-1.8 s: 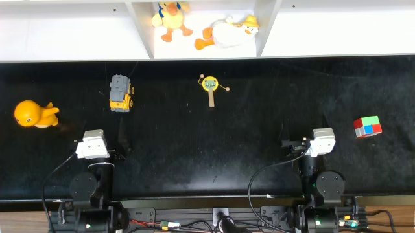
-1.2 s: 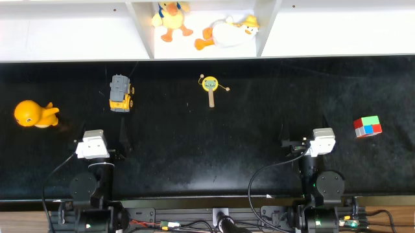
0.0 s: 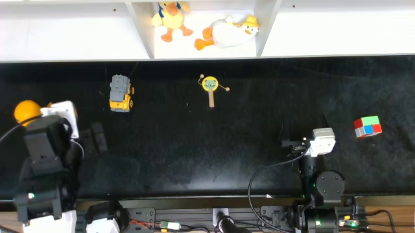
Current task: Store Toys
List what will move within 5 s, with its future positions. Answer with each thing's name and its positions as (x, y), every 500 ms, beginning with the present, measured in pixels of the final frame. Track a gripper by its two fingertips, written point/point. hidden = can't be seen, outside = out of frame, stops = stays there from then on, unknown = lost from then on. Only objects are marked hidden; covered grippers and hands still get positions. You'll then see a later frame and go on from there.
yellow rubber dinosaur: (36, 115) (36, 115) (36, 115) (36, 115) (35, 114) (35, 113) (32, 101) (19, 65) (23, 47) (30, 36) (36, 33)
robot's left gripper: (58, 135)/(96, 125) (20, 138)/(56, 123) outside/(29, 122) (3, 119)/(40, 111) (9, 122)/(43, 114) (19, 116)/(29, 114) (16, 105)/(18, 104) (3, 64)/(5, 63) (9, 44)/(11, 44) (17, 34)/(19, 34) (23, 32)/(25, 32)

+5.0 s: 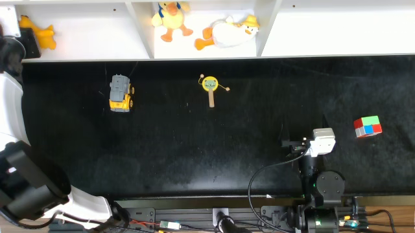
yellow rubber dinosaur: (36, 33) (38, 32) (39, 33) (41, 34) (43, 36) (43, 35) (45, 33) stops
robot's left gripper: (23, 32)/(25, 32) (26, 30)/(28, 30) (34, 27)/(36, 27) (34, 32)/(36, 31) (30, 34)/(32, 33) (31, 32)/(33, 32) (34, 29)/(36, 29) (32, 28)/(41, 27) (19, 29)/(55, 25) (17, 26)/(54, 22) (18, 23)/(54, 20)

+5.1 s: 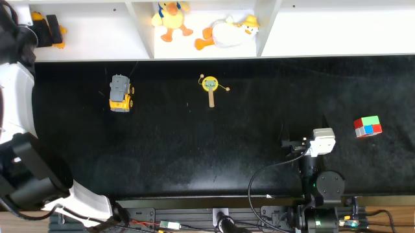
robot's left gripper: (17, 22)/(54, 18) (17, 22)/(54, 18) (19, 24)/(55, 20) (23, 31)/(59, 27) (25, 35)/(61, 31) (24, 39)/(60, 35) (17, 45)/(57, 40) (29, 75)/(69, 69) (90, 98)/(123, 97) (102, 97)/(132, 95) (111, 95)/(126, 94)

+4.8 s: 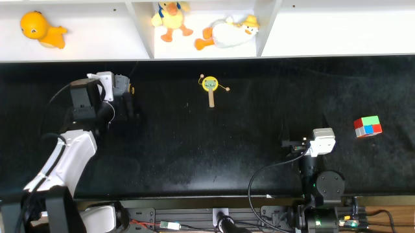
grey and yellow toy truck: (121, 93) (117, 89) (114, 84) (115, 58) (117, 38) stops
robot's left gripper: (108, 99)/(130, 97) (112, 93)/(125, 92) (104, 87)/(119, 86) (99, 64)/(114, 63) (108, 37)/(123, 37) (99, 43)/(131, 42) (91, 80)/(125, 80) (100, 102)/(136, 107) (99, 119)/(134, 121) stops

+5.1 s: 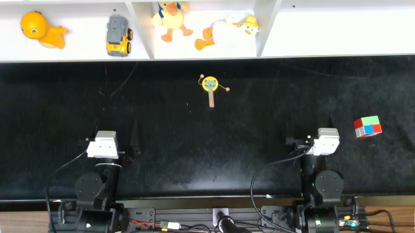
yellow rattle drum: (211, 88) (211, 88) (211, 88) (211, 88) (211, 88) (210, 88) (210, 88) hidden hidden hidden (289, 32)
robot's right gripper: (292, 115)/(329, 116) (264, 113)/(299, 115) (211, 104)/(244, 104) (203, 110)/(233, 108) (201, 100)/(231, 99) (197, 98)/(226, 98) (207, 99)/(212, 99) (219, 103)/(222, 103) (273, 102)/(277, 103) (312, 87)/(316, 88) (295, 52)/(299, 51)

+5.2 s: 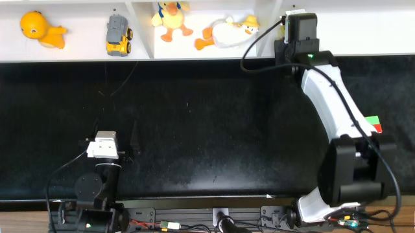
robot's right gripper: (291, 44)/(295, 44) (282, 40)/(292, 38) (280, 50)/(313, 44) (294, 102)/(330, 96) (287, 101)/(323, 95) (324, 112)/(360, 109) (367, 130)/(406, 126) (358, 137)/(392, 132) (351, 134)/(383, 128) (350, 130)/(382, 126) (356, 130)/(377, 128)

